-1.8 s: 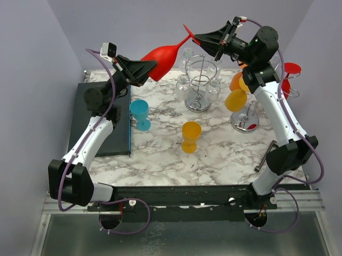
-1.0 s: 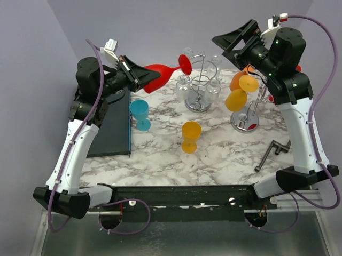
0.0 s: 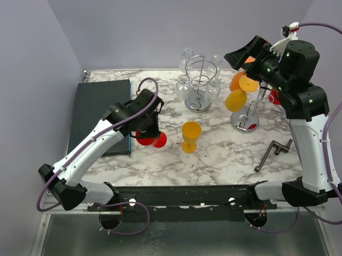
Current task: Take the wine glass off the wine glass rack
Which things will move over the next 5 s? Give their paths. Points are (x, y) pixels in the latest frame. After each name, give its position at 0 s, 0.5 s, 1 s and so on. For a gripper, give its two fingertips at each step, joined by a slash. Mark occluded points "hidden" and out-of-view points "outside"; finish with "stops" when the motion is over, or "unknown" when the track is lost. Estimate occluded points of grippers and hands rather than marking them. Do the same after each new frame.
robot's left gripper: (159, 136)/(159, 136) (159, 140)/(159, 140) (156, 140)/(157, 140) (153, 136)/(161, 136) (153, 124)/(163, 124) (172, 101)/(181, 100) (191, 98)/(198, 96) (181, 113)/(189, 113) stops
robot's right gripper: (227, 55)/(243, 64) (230, 62)/(248, 70) (231, 66)/(248, 74) (234, 67)/(252, 74) (240, 52)/(260, 62) (264, 52)/(281, 66) (294, 54)/(311, 72) (307, 54)/(316, 71) (302, 64)/(308, 76) (303, 63)/(307, 72) (297, 67)/(300, 73)

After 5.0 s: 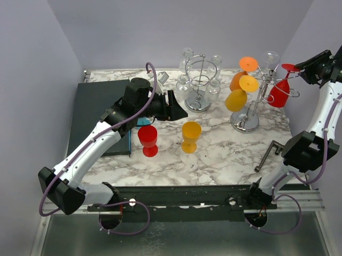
red wine glass: (282, 87) (281, 87) (286, 88) (294, 88) (292, 90) (285, 90) (284, 87) (284, 84) (288, 82) (286, 82) (284, 80)
robot's right gripper: (297, 67)/(300, 73) (298, 67)/(300, 70) (301, 67)/(301, 68) (304, 66)/(304, 66) (304, 68)/(304, 68) (296, 70)/(296, 70) (297, 68)/(297, 68) (301, 66)/(301, 66) (305, 64)/(305, 64) (304, 62)/(304, 62) (296, 64)/(296, 64)

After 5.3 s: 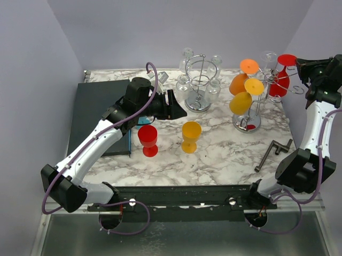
red wine glass: (281, 77) (282, 72) (287, 67) (289, 60) (279, 45) (269, 30) (206, 41) (183, 44) (175, 44) (168, 51) (163, 70)
robot's left gripper: (179, 114)/(187, 114) (179, 114)/(187, 114) (178, 114)/(187, 114) (178, 113)/(186, 113) (179, 103)/(188, 102) (176, 79)/(184, 76) (169, 62)/(172, 56) (164, 56)/(161, 50) (162, 53)/(156, 49) (155, 52)/(155, 52) (154, 55)/(154, 55)
robot's right gripper: (297, 61)/(297, 61) (300, 57)/(300, 57) (302, 55)/(302, 55) (313, 41)/(313, 41) (328, 19)/(328, 19) (293, 13)/(293, 13) (221, 21)/(221, 21) (199, 24)/(199, 24) (200, 20)/(200, 20) (197, 28)/(197, 28) (223, 22)/(228, 37)

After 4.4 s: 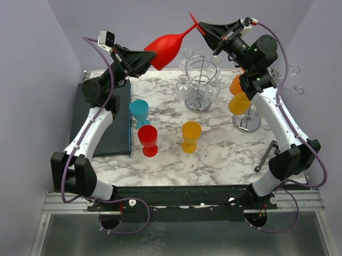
red wine glass: (169, 47) (164, 66) (159, 85) (155, 103) (160, 111) (163, 115) (163, 118) (163, 121) stops
robot's left gripper: (156, 52)/(154, 51) (155, 55)/(155, 55) (155, 82)/(155, 82) (162, 104)/(162, 104) (169, 111)/(169, 111) (172, 116)/(172, 116) (170, 121)/(170, 121) (167, 121)/(171, 121) (165, 117)/(174, 119) (162, 111)/(175, 114) (164, 102)/(178, 103)
robot's right gripper: (198, 26)/(198, 26) (217, 23)/(219, 38) (223, 40)/(237, 51) (220, 50)/(236, 59) (219, 53)/(235, 62) (220, 55)/(237, 64) (221, 57)/(237, 65) (221, 57)/(238, 66) (222, 56)/(239, 65) (229, 45)/(248, 54) (271, 41)/(286, 55)

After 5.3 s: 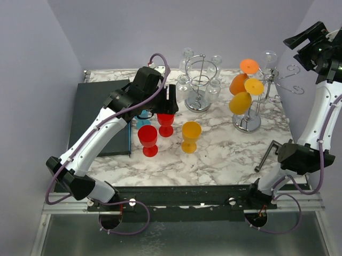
robot's right gripper: (285, 41)/(295, 55) (277, 50)/(282, 62) (275, 53)/(277, 62) (274, 53)/(277, 62) (275, 52)/(277, 61) (276, 51)/(279, 60) (274, 55)/(276, 63) (274, 54)/(275, 62) (271, 55)/(272, 61) (271, 56)/(272, 60) (273, 57)/(273, 57)

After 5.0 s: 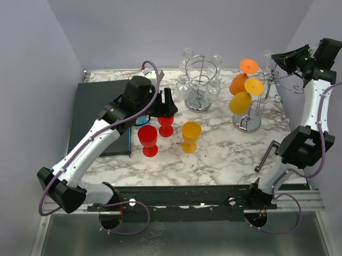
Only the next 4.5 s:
clear wine glass: (266, 68) (265, 66) (265, 65) (266, 64) (267, 64) (268, 63) (269, 63) (271, 61) (272, 59) (274, 57)
robot's right gripper: (273, 57)/(273, 57) (272, 56)/(272, 56) (272, 55)/(272, 55) (274, 54)/(274, 54) (275, 56)/(275, 56) (278, 53)/(278, 53) (279, 53)/(279, 53) (280, 52)/(280, 52) (281, 50)/(281, 50) (284, 48)/(284, 48)

